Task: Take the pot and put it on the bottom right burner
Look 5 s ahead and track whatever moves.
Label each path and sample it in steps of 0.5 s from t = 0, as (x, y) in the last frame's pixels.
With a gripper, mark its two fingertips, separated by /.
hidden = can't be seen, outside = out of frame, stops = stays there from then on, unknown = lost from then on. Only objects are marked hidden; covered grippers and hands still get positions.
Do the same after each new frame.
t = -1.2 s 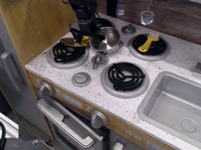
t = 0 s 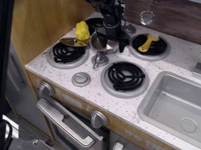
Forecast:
small silver pot with wire handle: (105, 42) (105, 42) (105, 42) (105, 42) (103, 40) (99, 37) (97, 46) (103, 68) (117, 72) (120, 68) (120, 70)
yellow toy bell pepper: (82, 31) (82, 31) (82, 31) (82, 31) (82, 31) (81, 31) (79, 31) (75, 32) stops
black robot gripper: (104, 47)/(121, 52) (112, 49)/(129, 55) (112, 45)/(129, 51) (111, 47)/(125, 52) (109, 47)/(120, 51) (108, 45)/(114, 47) (109, 56)/(111, 57) (115, 82)/(118, 84) (128, 85)/(131, 86) (128, 75)/(133, 79) (114, 57)/(131, 72)

